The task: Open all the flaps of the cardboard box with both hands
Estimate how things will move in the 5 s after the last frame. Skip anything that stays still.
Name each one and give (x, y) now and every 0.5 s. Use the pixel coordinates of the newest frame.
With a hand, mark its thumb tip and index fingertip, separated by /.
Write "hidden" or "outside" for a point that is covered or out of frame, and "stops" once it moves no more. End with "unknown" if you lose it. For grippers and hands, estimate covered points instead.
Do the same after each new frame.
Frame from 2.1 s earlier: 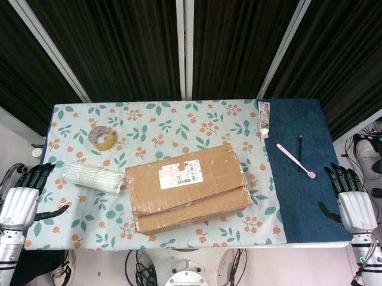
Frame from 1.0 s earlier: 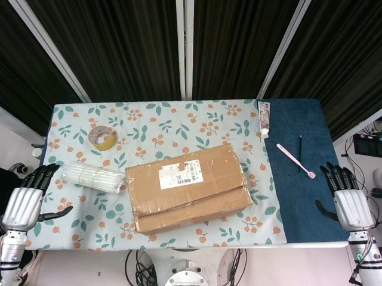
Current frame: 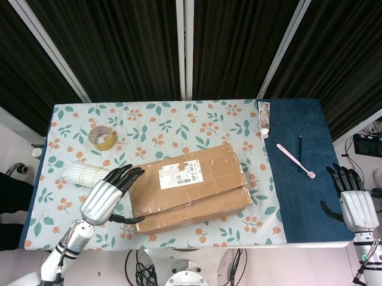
brown cardboard box: (187, 188) (187, 188) (187, 188) (186, 186) (184, 179) (184, 170) (187, 187) stops
left robot hand: (145, 217)/(144, 170) (160, 216)/(162, 172) (162, 212)/(166, 170) (156, 196)/(159, 156) (138, 153)/(141, 115) (127, 135)/(122, 98) (92, 176)/(80, 134) (58, 208)/(48, 169) (56, 207)/(43, 172) stops
right robot hand: (321, 201)/(326, 166) (323, 201)/(328, 166) (324, 201)/(330, 166) (325, 200)/(332, 165) (326, 198)/(332, 164) (326, 197)/(334, 163) (302, 186)/(300, 153) (242, 167)/(220, 147) (199, 168)/(177, 153) (192, 172)/(172, 158) (191, 173)/(170, 158)

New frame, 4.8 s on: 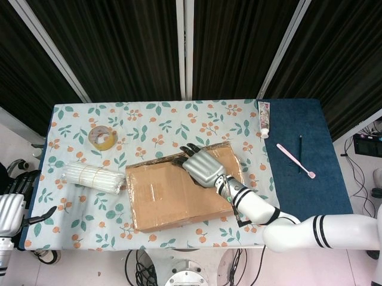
brown cardboard box: (187, 187) (187, 190) (188, 191) (188, 191) (195, 215) (192, 207) (190, 200) (190, 200) (193, 199) (199, 197) (201, 195)
left robot hand: (57, 207)/(41, 171) (56, 207)/(40, 172) (61, 206)/(46, 170) (64, 206)/(51, 170) (67, 206)/(55, 170) (67, 208)/(54, 171) (67, 208)/(55, 171) (67, 207)/(54, 171) (65, 207)/(52, 171) (66, 208)/(53, 171) (69, 207)/(57, 171)
right robot hand: (192, 174)/(172, 161) (190, 172)/(167, 154) (203, 176)/(178, 158) (220, 193)/(189, 172) (255, 210)/(218, 187) (243, 201)/(217, 192) (218, 196)/(203, 196) (201, 197)/(191, 200) (201, 197)/(194, 198) (209, 191)/(201, 186) (223, 182)/(216, 179)

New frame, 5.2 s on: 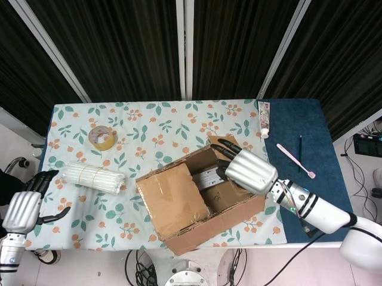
brown cardboard box: (201, 195) (202, 194) (209, 188) (202, 195) (202, 195) (202, 195) (202, 195) (201, 195) (197, 199) (194, 201) (192, 200)
left robot hand: (70, 207)/(58, 171) (77, 206)/(67, 170) (87, 204)/(80, 167) (90, 200)/(83, 163) (138, 195)/(141, 154) (185, 203)/(193, 171) (200, 212)/(207, 185) (199, 215)/(202, 191) (194, 217)/(192, 192) (177, 215)/(174, 191) (152, 212)/(147, 190)
right robot hand: (230, 178)/(224, 179) (252, 167)/(245, 171) (289, 155)/(277, 160) (303, 148)/(277, 122) (333, 145)/(316, 114) (344, 148)/(328, 116) (340, 152)/(323, 121) (338, 153)/(320, 123) (335, 153)/(317, 122) (327, 154)/(308, 124) (316, 155)/(295, 126)

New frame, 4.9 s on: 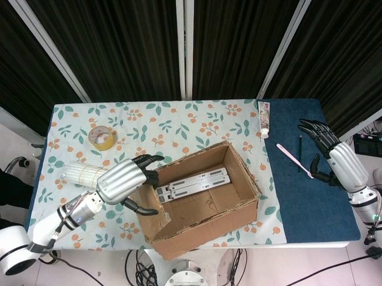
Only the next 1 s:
left robot hand: (158, 212)/(155, 188) (125, 212)/(115, 196) (97, 200)/(94, 176)
right robot hand: (318, 155)/(298, 126) (307, 154)/(286, 126) (303, 162)/(282, 137)

